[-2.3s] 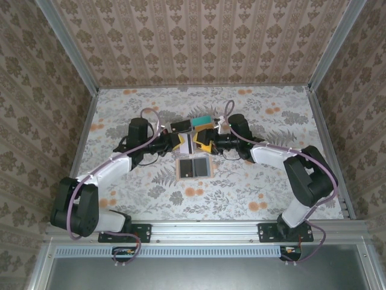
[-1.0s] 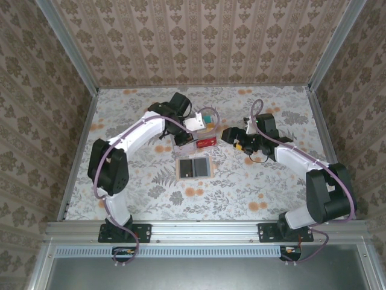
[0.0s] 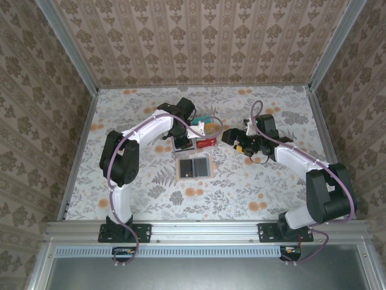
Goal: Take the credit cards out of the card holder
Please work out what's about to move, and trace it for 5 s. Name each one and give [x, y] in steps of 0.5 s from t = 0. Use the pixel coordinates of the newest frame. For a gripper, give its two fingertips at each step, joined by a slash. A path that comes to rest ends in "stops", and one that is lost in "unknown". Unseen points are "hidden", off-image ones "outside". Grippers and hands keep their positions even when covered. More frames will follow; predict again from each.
robot's left gripper: [187, 146]/[187, 147] [186, 143]/[186, 143] [186, 143]/[186, 143] [185, 144]/[186, 146] [184, 131]/[188, 139] [149, 126]/[166, 136] [132, 149]/[155, 148] [152, 159]/[166, 156] [170, 165]/[178, 163] [178, 168]/[181, 167] [178, 169]/[180, 169]
robot's right gripper: [221, 139]/[234, 147] [221, 139]/[234, 147] [221, 139]/[234, 147] [221, 139]/[233, 147] [220, 141]/[233, 149] [199, 160]/[212, 160] [192, 169]/[201, 169] [190, 163]/[194, 164] stops

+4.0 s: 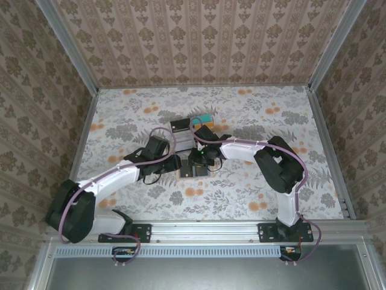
robot's left gripper: [169, 165]/[178, 163] [178, 168]/[181, 167] stops

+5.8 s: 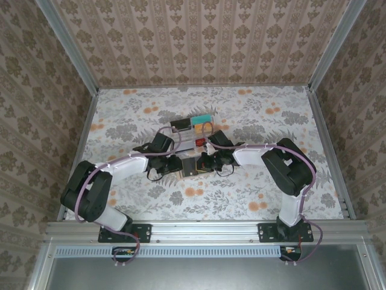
plain black card: [189, 167] [190, 167] [191, 167] [188, 167] [191, 166] [194, 165] [196, 164] [196, 164] [195, 155] [192, 137] [189, 126]
robot's left gripper: [174, 169]/[180, 168] [181, 168]/[183, 168] [181, 169]/[182, 169] [181, 169]/[183, 169] [180, 169]/[184, 168] [179, 167]/[183, 166] [181, 168]/[184, 167] [182, 168]/[185, 168] [174, 159]/[184, 155] [180, 140]/[187, 134] [185, 126]/[186, 123]
robot's right gripper: [197, 169]/[197, 169] [196, 168]/[198, 168] [193, 167]/[197, 168] [194, 167]/[195, 167] [201, 162]/[201, 162] [203, 162]/[203, 162] [201, 163]/[201, 163] [197, 163]/[198, 164] [200, 157]/[200, 157] [195, 136]/[195, 137] [195, 122]/[195, 122]

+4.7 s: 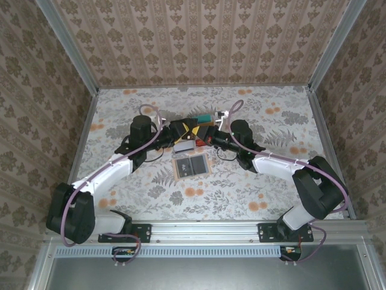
plain black card: [191, 129] [188, 125] [186, 121] [185, 119] [184, 119] [183, 118] [181, 121] [181, 124] stops
robot's left gripper: [184, 134]/[188, 129] [186, 123]/[186, 122] [184, 126]/[184, 126] [170, 116]/[170, 116] [176, 109]/[176, 109] [178, 116]/[178, 116] [176, 119]/[176, 119] [176, 121]/[176, 121] [175, 120]/[176, 124] [169, 104]/[173, 112] [148, 123]/[166, 128]
robot's right gripper: [194, 130]/[194, 130] [196, 119]/[196, 120] [199, 123]/[206, 130] [211, 135]/[226, 142] [216, 139]/[232, 146] [217, 141]/[233, 147] [216, 140]/[231, 147] [215, 141]/[230, 147] [214, 142]/[228, 148] [206, 148]/[222, 152] [192, 167]/[206, 167]

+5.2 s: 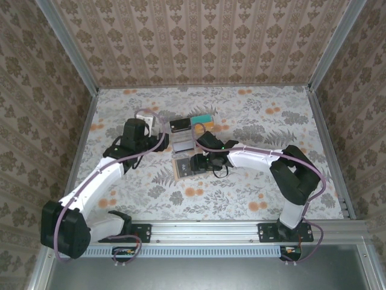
black VIP card: [198, 165] [198, 165] [198, 165] [194, 165] [188, 165] [186, 167] stops
robot's left gripper: [146, 134]/[164, 136] [158, 154]/[174, 152] [172, 166]/[181, 163] [176, 169]/[181, 167] [174, 168]/[179, 166] [163, 166]/[168, 164] [174, 165]/[176, 164] stops
robot's right gripper: [194, 167]/[207, 166] [195, 168]/[207, 167] [196, 167]/[206, 167] [190, 162]/[199, 163] [183, 163]/[191, 164] [185, 162]/[194, 164] [191, 161]/[198, 162] [190, 163]/[195, 164] [189, 164]/[193, 165] [187, 162]/[190, 163] [190, 163]/[191, 164]

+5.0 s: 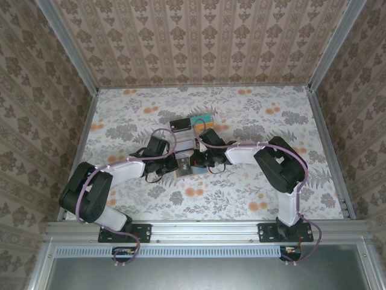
black VIP card: [185, 166] [185, 167] [185, 166] [188, 157] [191, 148] [193, 139] [192, 131] [194, 129] [183, 127] [177, 113] [178, 112]
robot's left gripper: [176, 166]/[176, 166] [176, 166]/[176, 166] [176, 166]/[176, 166] [176, 166]/[176, 166] [172, 163]/[177, 161] [178, 148]/[186, 142] [185, 135]/[187, 131] [188, 132]/[188, 132] [180, 132]/[180, 132] [171, 111]/[171, 111] [173, 110]/[173, 110]
robot's right gripper: [191, 164]/[191, 164] [190, 164]/[194, 165] [187, 163]/[191, 164] [192, 162]/[193, 163] [203, 158]/[203, 158] [200, 136]/[200, 136] [199, 130]/[199, 130] [201, 128]/[201, 128] [207, 130]/[218, 137] [219, 128]/[234, 136] [220, 129]/[235, 137]

